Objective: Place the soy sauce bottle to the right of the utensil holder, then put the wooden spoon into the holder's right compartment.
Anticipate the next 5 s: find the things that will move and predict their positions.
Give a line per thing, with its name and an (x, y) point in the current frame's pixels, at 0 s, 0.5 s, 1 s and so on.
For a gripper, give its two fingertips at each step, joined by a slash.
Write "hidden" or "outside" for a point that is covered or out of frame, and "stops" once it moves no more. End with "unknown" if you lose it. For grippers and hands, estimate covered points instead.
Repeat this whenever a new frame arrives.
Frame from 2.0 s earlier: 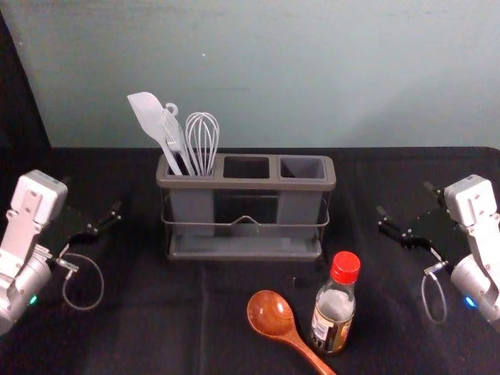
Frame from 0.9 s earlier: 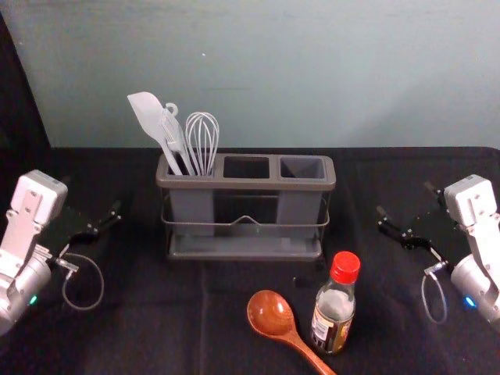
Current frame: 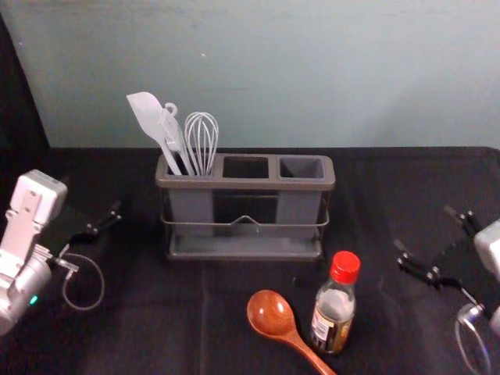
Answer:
soy sauce bottle with red cap: (335, 305) (335, 305) (335, 305) (335, 305) (335, 305) (340, 300) (374, 269) (377, 231) (362, 208) (355, 204) (353, 205)
robot's right gripper: (398, 246)/(445, 212) (389, 301)/(428, 252) (355, 315)/(392, 260) (323, 286)/(364, 241) (313, 269)/(349, 236) (321, 263)/(338, 246) (360, 233)/(377, 218) (366, 186)/(383, 175) (351, 168)/(368, 158) (343, 165)/(359, 156) (344, 166)/(367, 152)

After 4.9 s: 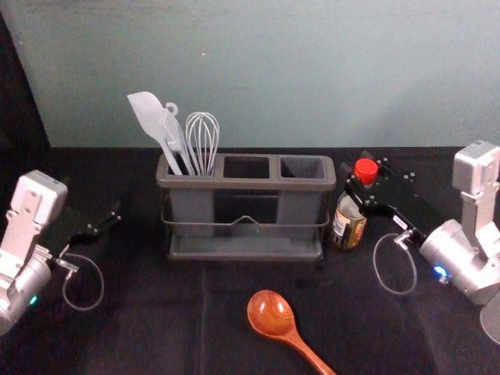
robot's right gripper: (344, 166)/(362, 154) (347, 176)/(388, 152) (320, 210)/(367, 175) (262, 264)/(305, 230) (243, 290)/(284, 255) (245, 289)/(285, 255) (258, 314)/(297, 277) (256, 334)/(293, 296) (247, 331)/(283, 295) stops

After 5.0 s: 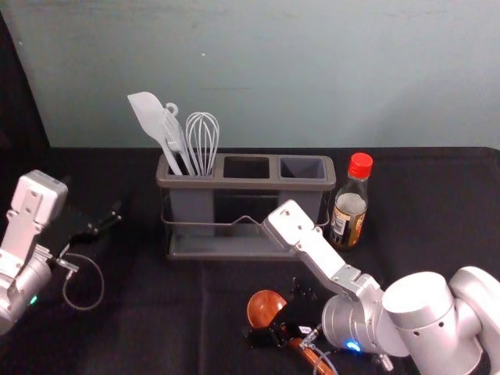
wooden spoon: (291, 334) (290, 335) (290, 335) (290, 335) (290, 335) (290, 335) (290, 335) (297, 323) (321, 272) (329, 235) (328, 224)
robot's right gripper: (245, 333)/(280, 297) (248, 331)/(277, 301) (248, 331)/(277, 301) (247, 331)/(277, 301) (247, 331)/(277, 301) (247, 331)/(277, 301) (247, 331)/(277, 301) (247, 315)/(278, 282) (270, 239)/(309, 207) (278, 191)/(325, 158) (277, 192)/(324, 159)

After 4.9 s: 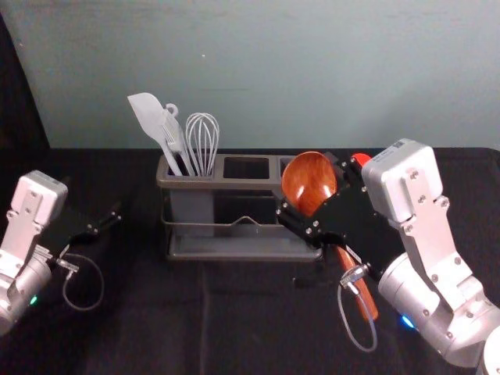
wooden spoon: (329, 230) (326, 200) (295, 111) (288, 101) (287, 109) (294, 140) (296, 154) (292, 163) (283, 168) stops
robot's right gripper: (277, 192)/(324, 159) (277, 157)/(323, 127) (248, 71)/(292, 42) (243, 41)/(288, 16) (250, 70)/(295, 49) (262, 100)/(307, 82) (271, 114)/(315, 98) (270, 106)/(324, 87) (297, 50)/(360, 26) (378, 41)/(443, 17) (406, 124)/(459, 105)

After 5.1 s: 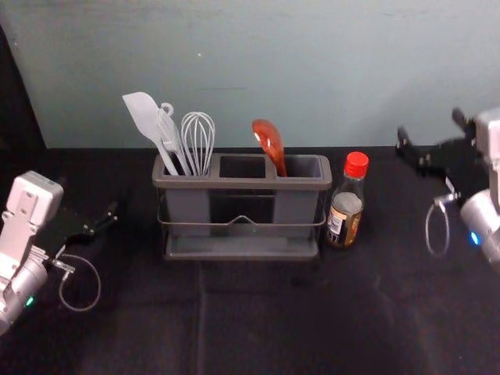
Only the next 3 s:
robot's right gripper: (404, 144)/(455, 126) (387, 200)/(432, 182) (387, 196)/(432, 178) stops

